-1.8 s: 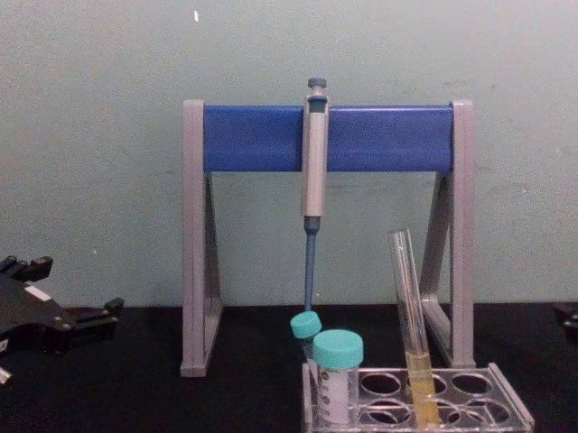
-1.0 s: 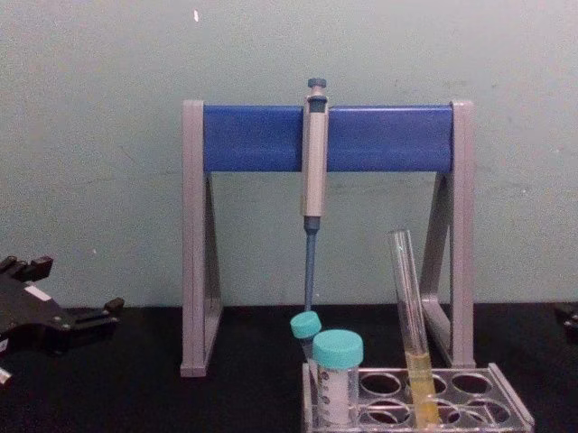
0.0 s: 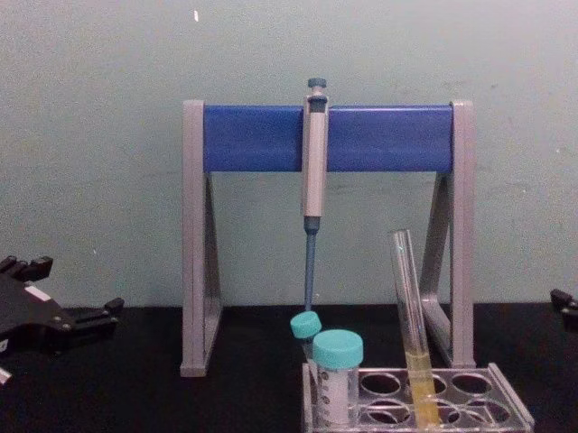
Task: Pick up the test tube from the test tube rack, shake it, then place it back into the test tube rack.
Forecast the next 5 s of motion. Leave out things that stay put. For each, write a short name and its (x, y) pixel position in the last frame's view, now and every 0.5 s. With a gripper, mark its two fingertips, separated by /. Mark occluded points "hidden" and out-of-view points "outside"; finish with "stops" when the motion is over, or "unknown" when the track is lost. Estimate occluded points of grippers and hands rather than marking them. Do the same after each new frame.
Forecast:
robot's right gripper: (560, 299)/outside (560, 298)/outside (555, 309)/outside (541, 306)/outside (514, 306)/(575, 263) (486, 296)/(543, 256) (476, 295)/(526, 256) (433, 308)/(476, 270) (391, 305)/(434, 272) (368, 300)/(412, 270) (369, 293)/(413, 266)

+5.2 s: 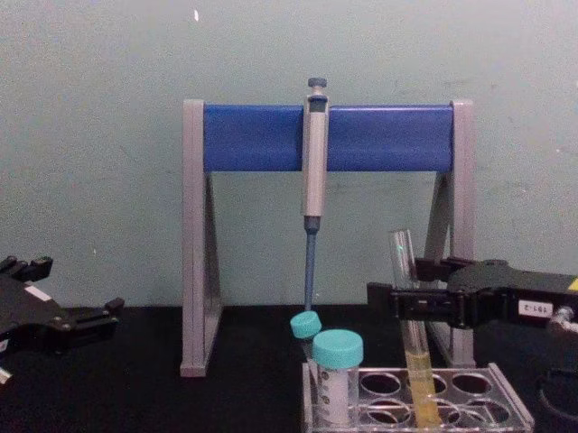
glass test tube with yellow liquid: (415, 339) (415, 339) (416, 338) (416, 337) (416, 337) (419, 327) (426, 267) (428, 196) (418, 183) (424, 192) (452, 206)
robot's right gripper: (371, 294)/(414, 267) (371, 294)/(414, 267) (378, 288)/(404, 271) (389, 283)/(399, 276) (389, 283)/(399, 276) (393, 268)/(404, 262) (409, 198)/(419, 194) (417, 130)/(428, 127) (406, 124)/(417, 121) (402, 123)/(412, 120) (449, 154)/(457, 149)

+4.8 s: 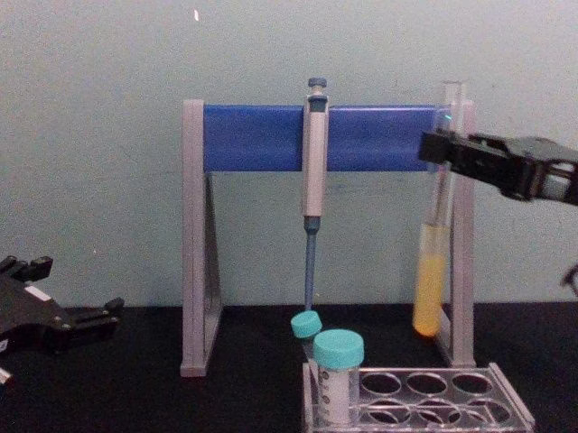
glass test tube with yellow liquid: (440, 208) (471, 202) (440, 183) (429, 200) (448, 198) (471, 190) (435, 185) (441, 203) (469, 206) (451, 188) (406, 177)
robot's right gripper: (424, 142)/(432, 139) (466, 148)/(475, 142) (427, 120)/(437, 115) (408, 131)/(416, 128) (469, 156)/(474, 152) (469, 137)/(478, 132) (418, 118)/(427, 115) (418, 129)/(422, 126) (467, 148)/(471, 143) (439, 126)/(446, 122) (391, 111)/(398, 108)

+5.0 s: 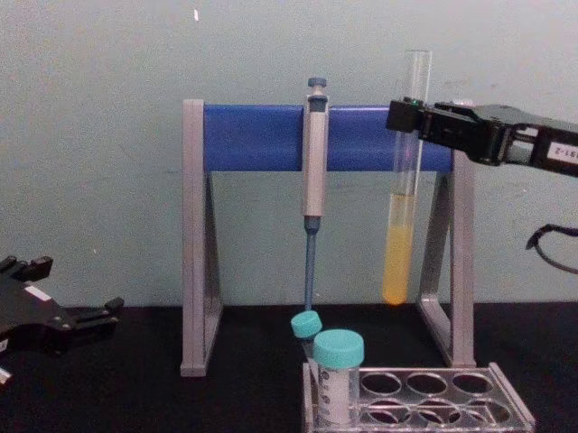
glass test tube with yellow liquid: (406, 177) (423, 194) (436, 208) (435, 219) (430, 249) (425, 277) (422, 301) (419, 320) (417, 331) (417, 337) (417, 338)
robot's right gripper: (391, 111)/(398, 108) (418, 131)/(422, 126) (420, 142)/(425, 137) (420, 155)/(425, 149) (410, 191)/(416, 184) (405, 217)/(411, 210) (399, 243)/(405, 236) (394, 266)/(400, 258) (392, 278)/(398, 270) (392, 286)/(398, 278) (393, 286)/(399, 278)

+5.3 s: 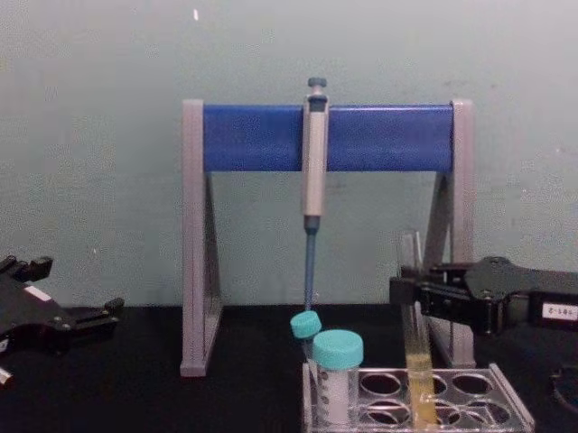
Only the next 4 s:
robot's right gripper: (392, 286)/(399, 277) (383, 294)/(401, 269) (382, 300)/(407, 265) (395, 261)/(422, 229) (454, 152)/(503, 135) (502, 222)/(568, 200) (510, 296)/(576, 269) stops

